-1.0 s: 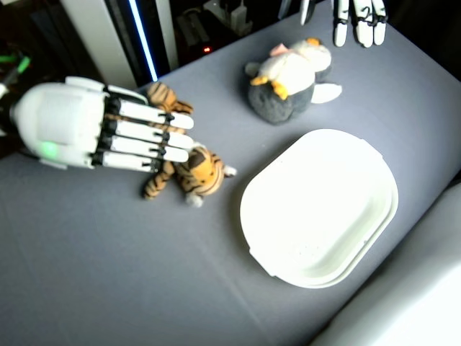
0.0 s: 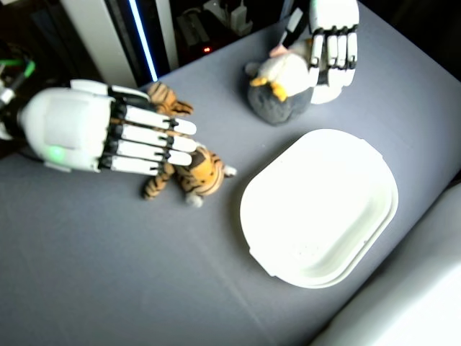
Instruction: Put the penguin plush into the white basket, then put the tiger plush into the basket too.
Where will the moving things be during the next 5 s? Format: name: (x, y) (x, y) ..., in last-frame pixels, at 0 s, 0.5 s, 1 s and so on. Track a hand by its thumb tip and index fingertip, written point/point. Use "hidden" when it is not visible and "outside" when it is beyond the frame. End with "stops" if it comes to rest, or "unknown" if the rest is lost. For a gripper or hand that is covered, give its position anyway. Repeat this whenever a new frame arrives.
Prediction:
gray and white penguin plush: (290, 81) (307, 66) (336, 76) (359, 139) (357, 154) stops
orange striped tiger plush: (181, 149) (181, 149) (181, 149) (181, 149) (181, 149) (181, 149) (189, 149) (200, 149) (215, 155) (249, 179) (283, 203)
left robot hand: (149, 99)/(195, 129) (149, 99)/(195, 129) (150, 101)/(196, 132) (152, 105)/(196, 134) (150, 100)/(195, 107) (152, 94)/(193, 90) (161, 100)/(198, 94) (172, 109)/(204, 102) (182, 115)/(214, 108) (191, 104)/(236, 106) (200, 94)/(258, 103)
right robot hand: (282, 48)/(313, 85) (312, 34)/(333, 57) (341, 35)/(373, 53) (352, 85)/(413, 106) (335, 74)/(408, 79) (312, 41)/(379, 27) (306, 35)/(368, 20) (304, 35)/(363, 24) (302, 35)/(359, 26) (302, 34)/(358, 23) (302, 34)/(357, 20)

